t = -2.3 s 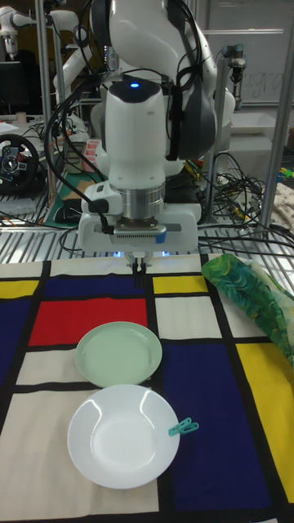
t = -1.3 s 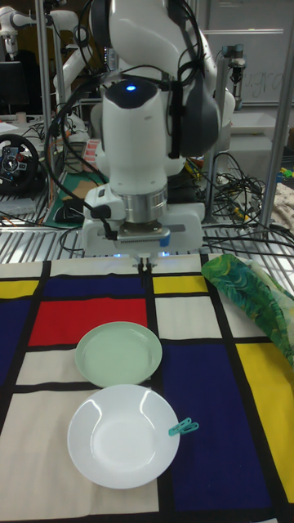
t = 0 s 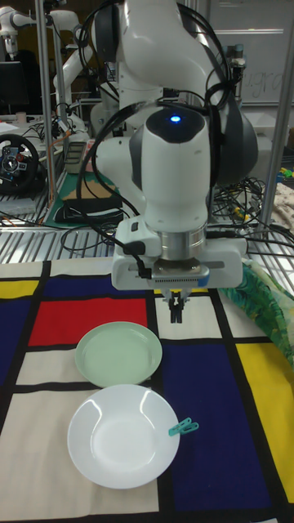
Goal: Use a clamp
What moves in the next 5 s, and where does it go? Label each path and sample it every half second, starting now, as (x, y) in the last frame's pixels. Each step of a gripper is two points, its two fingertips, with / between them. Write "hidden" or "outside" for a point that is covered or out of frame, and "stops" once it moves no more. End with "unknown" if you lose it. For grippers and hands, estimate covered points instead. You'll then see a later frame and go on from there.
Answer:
robot gripper: (174, 322)/(179, 322) (173, 322)/(179, 322) (173, 322)/(179, 323) (174, 325)/(179, 326) (181, 346)/(186, 347) (188, 370)/(193, 371) (190, 385)/(195, 385) (190, 391)/(196, 392) (191, 396)/(196, 397) (191, 399)/(196, 400) (191, 401)/(197, 403)

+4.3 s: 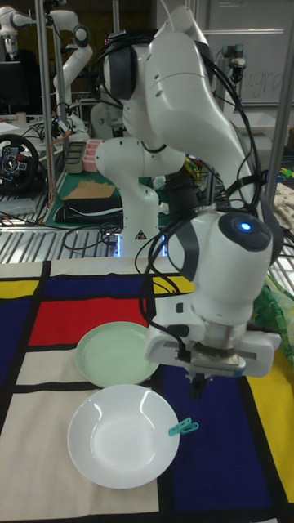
robot gripper: (191, 398)/(197, 400) (191, 399)/(196, 401) (193, 407)/(199, 409) (195, 414)/(201, 416) (197, 419)/(202, 422) (196, 421)/(201, 424) (194, 420)/(199, 423) (193, 420)/(197, 423) stops

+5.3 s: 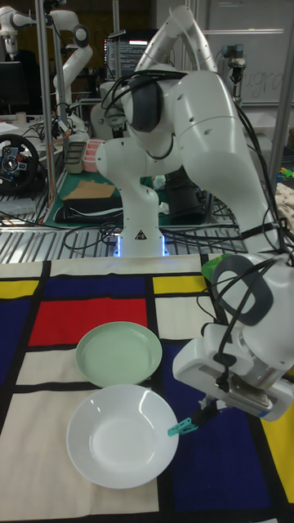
robot gripper: (192, 421)/(197, 425) (192, 420)/(196, 423) (191, 418)/(196, 422) (188, 416)/(198, 423) (180, 411)/(208, 427) (172, 406)/(217, 430) (173, 414)/(216, 433) (172, 418)/(215, 434) (171, 419)/(214, 434) (170, 419)/(213, 433) (171, 419)/(207, 431)

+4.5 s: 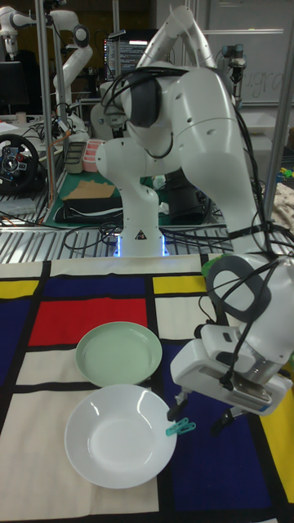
teal clothespin: (181, 427) (181, 427) (181, 427) (180, 428) (180, 429) (178, 424) (177, 420) (176, 416) (175, 412) (176, 404) (166, 394)
white bowl: (121, 436) (121, 436) (121, 436) (121, 436) (121, 435) (118, 435) (116, 436) stops
robot gripper: (170, 419)/(213, 433) (171, 419)/(207, 431) (172, 420)/(202, 429) (174, 420)/(196, 427) (180, 422)/(191, 426) (178, 417)/(189, 420) (176, 411)/(187, 415) (175, 407)/(186, 412) (174, 404)/(186, 408) (175, 399)/(187, 401) (163, 389)/(175, 390)

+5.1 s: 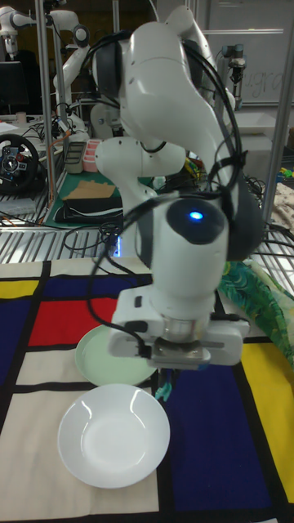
teal clothespin: (164, 392) (160, 389) (158, 387) (160, 389) (146, 374) (129, 356) (111, 337) (104, 334) (100, 335) (98, 335) (97, 335)
robot gripper: (161, 386)/(173, 387) (157, 384)/(169, 385) (154, 383)/(166, 383) (155, 384)/(167, 383) (141, 369)/(153, 368) (123, 351)/(134, 350) (105, 333)/(116, 331) (98, 330)/(110, 328) (93, 331)/(104, 329) (92, 331)/(103, 330) (90, 330)/(101, 328)

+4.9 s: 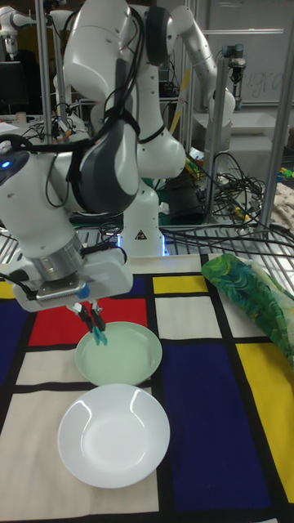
teal clothespin: (99, 336) (86, 331) (73, 326) (66, 324) (68, 331) (70, 337) (71, 341) (72, 343) (73, 345) stops
robot gripper: (92, 331)/(103, 330) (79, 326)/(90, 324) (66, 321)/(76, 319) (59, 320)/(68, 317) (60, 327)/(70, 323) (62, 333)/(71, 330) (64, 338)/(72, 334) (65, 339)/(73, 336) (66, 341)/(74, 338) (66, 342)/(75, 339) (67, 342)/(76, 340)

